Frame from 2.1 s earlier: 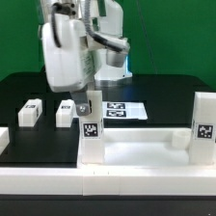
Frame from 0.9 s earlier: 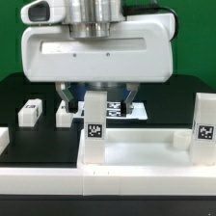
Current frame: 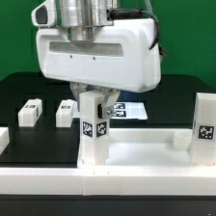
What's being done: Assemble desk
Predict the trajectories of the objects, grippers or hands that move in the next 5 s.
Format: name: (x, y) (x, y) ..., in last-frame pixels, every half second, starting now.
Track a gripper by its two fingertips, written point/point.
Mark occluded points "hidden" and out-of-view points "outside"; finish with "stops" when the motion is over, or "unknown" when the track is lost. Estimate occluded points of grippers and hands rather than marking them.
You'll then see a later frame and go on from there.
gripper: (89, 113)/(102, 116) (97, 112)/(94, 118) (94, 111)/(101, 120) (82, 111)/(107, 119) (74, 115)/(115, 117) (85, 115)/(101, 117) (93, 112)/(94, 118) (96, 112)/(90, 118) (102, 106)/(89, 119) (127, 82)/(118, 92) (134, 82)/(128, 93)

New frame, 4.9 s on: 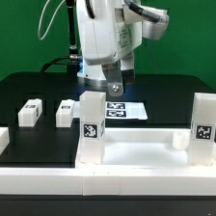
white desk top: (146, 153) (146, 153) (146, 153) (146, 153) (145, 152) (143, 150) (143, 150) (140, 149) (134, 146) (133, 144) (138, 143)
white desk leg: (92, 128) (92, 128) (92, 128) (92, 128) (91, 127) (89, 125) (89, 125) (93, 126) (101, 128) (120, 126) (158, 122)
white desk leg: (203, 129) (203, 129) (203, 129) (203, 129) (201, 129) (199, 128) (199, 128) (197, 124) (191, 115) (181, 109) (165, 100)
gripper: (129, 83)/(121, 93) (140, 84)/(135, 96) (136, 104)/(136, 118) (137, 127)/(139, 144) (137, 131)/(138, 140) (138, 134)/(138, 136) (137, 134)/(138, 136) (127, 134)/(128, 136) (114, 132)/(117, 134) (101, 131)/(105, 132) (98, 133)/(101, 133)

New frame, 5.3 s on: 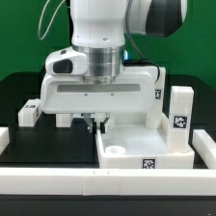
white desk top: (142, 142) (138, 143) (133, 143) (128, 144) (128, 146) (139, 148) (141, 148) (142, 150) stops
white desk leg: (180, 120) (181, 116) (183, 112) (182, 109) (178, 108) (185, 108) stops
white desk leg: (155, 94) (137, 97) (120, 99) (102, 101) (94, 103) (96, 104) (96, 105) (95, 106) stops
gripper: (96, 133)/(99, 133) (95, 143)/(98, 142) (90, 144)/(92, 143) (109, 156)/(110, 155) (106, 156)/(107, 155) (129, 163)/(130, 161) (134, 166)/(135, 164) (132, 169)/(134, 161) (129, 174)/(133, 157) (127, 174)/(132, 157) (86, 108)/(104, 97)

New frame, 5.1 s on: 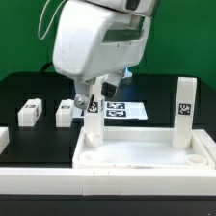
gripper: (85, 107)/(106, 98) (75, 104)/(108, 100) outside/(38, 76) outside/(35, 87) outside/(27, 105) (7, 102)/(35, 105) (17, 84)/(44, 88) (24, 92)/(49, 97) (26, 95)/(52, 100) (38, 100)/(64, 106) (44, 106)/(70, 112)

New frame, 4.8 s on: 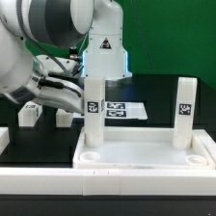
white desk leg: (65, 113) (65, 113) (65, 113) (64, 113) (63, 105) (62, 96) (61, 88) (72, 73) (107, 56) (128, 52) (142, 61)
gripper: (42, 104)/(68, 110) (44, 109)/(70, 115) (44, 112)/(70, 119) (45, 112)/(69, 119) (51, 114)/(62, 117) (51, 114)/(62, 117) (49, 86)/(61, 88) (48, 79)/(60, 81) (106, 40)/(120, 42) (118, 42)/(133, 43) (128, 40)/(144, 39)

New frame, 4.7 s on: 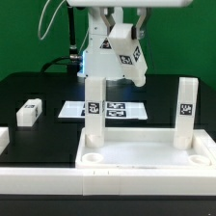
white desk leg: (128, 54) (152, 65) (182, 81) (190, 88) (194, 92) (199, 96) (209, 118) (209, 117) (199, 117) (203, 118) (206, 120)
gripper: (117, 36)/(134, 36) (138, 42)/(155, 41) (175, 58)/(196, 57) (181, 61)/(202, 60) (185, 64)/(207, 65) (191, 70)/(213, 70) (204, 90)/outside (202, 89)/outside (192, 90)/(213, 91) (197, 90)/outside (200, 91)/outside

